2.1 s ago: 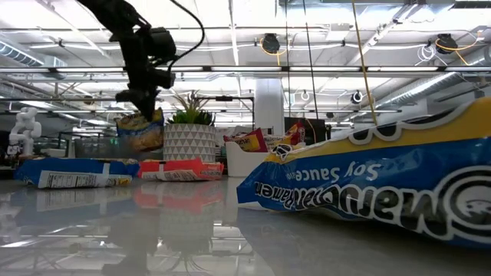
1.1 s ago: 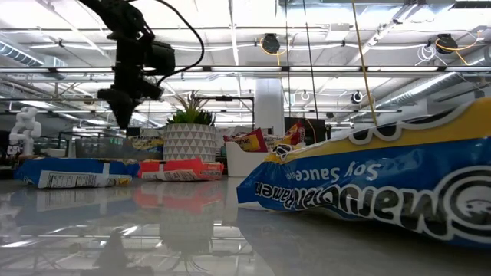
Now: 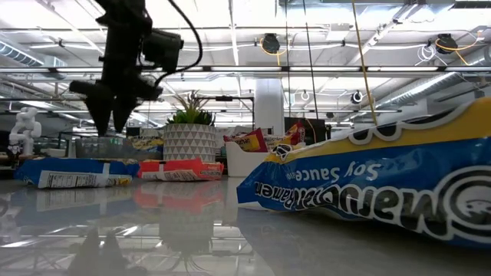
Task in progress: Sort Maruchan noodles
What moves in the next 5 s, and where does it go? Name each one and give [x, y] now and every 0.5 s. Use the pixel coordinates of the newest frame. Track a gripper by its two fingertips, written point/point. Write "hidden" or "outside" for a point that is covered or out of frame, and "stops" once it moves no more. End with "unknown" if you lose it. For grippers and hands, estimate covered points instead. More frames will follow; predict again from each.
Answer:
blue soy sauce ramen packet: [150, 151] [150, 151] [118, 147] [116, 148] [119, 152] stops
translucent gray bin: [123, 156] [123, 156] [103, 153] stops
robot's left gripper: [117, 133]/[101, 136] [107, 151]/[102, 153] [105, 154]/[105, 154] [105, 154]/[105, 154] [105, 146]/[99, 150] [91, 121]/[92, 125] [88, 111]/[96, 109] [51, 123]/[61, 122] outside outside [24, 165]/[19, 187]

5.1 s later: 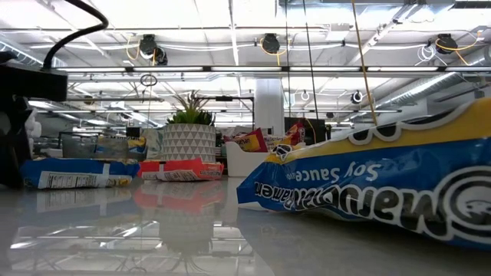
blue soy sauce ramen packet: [77, 172] [103, 172] [128, 172] [133, 163] [135, 123] [141, 94] [144, 82] [147, 71] [149, 76] [160, 64] [177, 36]
orange-red ramen packet: [180, 170] [186, 170] [192, 170] [196, 170] stops
robot's left gripper: [30, 164]/[21, 187] [54, 168]/[45, 188] [81, 177]/[76, 184] [91, 165]/[90, 165] [143, 83]/[143, 83] [149, 68]/[149, 68] [160, 44]/[160, 44] [164, 38]/[163, 38] [168, 41]/[168, 41] [168, 27]/[166, 28] outside
robot's right gripper: outside outside outside outside [255, 12]/[263, 48] [221, 56]/[238, 87] [205, 25]/[218, 65] [182, 36]/[196, 79] [190, 57]/[195, 74] [199, 45]/[202, 60] [215, 23]/[218, 34]

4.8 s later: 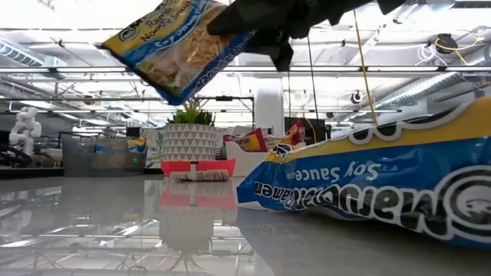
blue soy sauce ramen packet: [179, 48] [175, 19] [174, 7] [173, 1] [173, 1] [173, 0] [172, 2] [159, 8] [145, 29] [133, 59] [121, 81]
robot's left gripper: outside outside outside outside outside outside outside outside [143, 11]/[138, 8] [132, 48]/[130, 49] [122, 69]/[122, 71]
robot's right gripper: [212, 31]/[215, 43] outside/[213, 13] outside outside outside outside outside outside outside outside outside

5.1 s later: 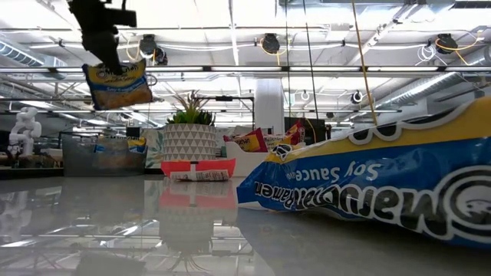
blue soy sauce ramen packet: [119, 85] [117, 113] [116, 119] [115, 126] [114, 134] [113, 146] [112, 158] [112, 163] stops
robot's left gripper: [121, 74]/[121, 76] [121, 102]/[120, 105] [118, 118]/[116, 119] [116, 121]/[114, 122] [120, 122]/[118, 123] [125, 118]/[122, 123] [116, 119]/[116, 124] [135, 114]/[137, 116] [159, 84]/[159, 83] [160, 54]/[160, 41] [219, 17]/outside

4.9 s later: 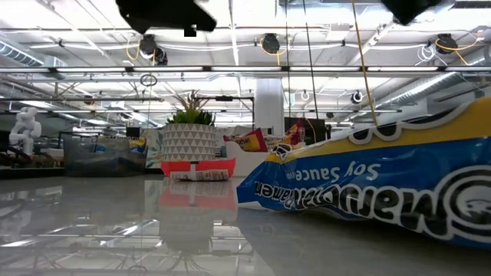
blue soy sauce ramen packet: [384, 176] [384, 176] [384, 176] [384, 176] [383, 178] [382, 181] [359, 179] [329, 149] [310, 105] [297, 94] [285, 83]
robot's left gripper: [216, 26]/outside outside outside [185, 13]/outside [190, 16]/outside [190, 16]/outside [191, 20]/outside [167, 73]/[139, 43] [135, 20]/outside [178, 41]/[132, 5] [218, 76]/[210, 66]
robot's right gripper: outside outside outside outside outside outside/[471, 96] [415, 151]/[388, 139] [343, 141]/[343, 141] outside outside [271, 7]/[271, 7]

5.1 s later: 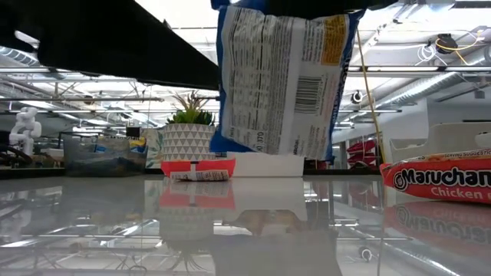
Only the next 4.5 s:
blue soy sauce ramen packet: [282, 81] [302, 89] [285, 97] [268, 103] [266, 102] [279, 59] [295, 4] hidden hidden hidden
robot's left gripper: [223, 81]/[219, 72] [239, 76]/[238, 83] [258, 91]/[254, 72] [254, 91]/[252, 80] [253, 91]/[252, 85] [269, 64]/[275, 48] outside outside outside outside
robot's right gripper: [270, 8]/[270, 8] [292, 3]/[292, 3] [279, 16]/[279, 16] [259, 35]/[259, 35] [259, 35]/[258, 35] outside outside outside [293, 5]/outside [279, 16]/outside

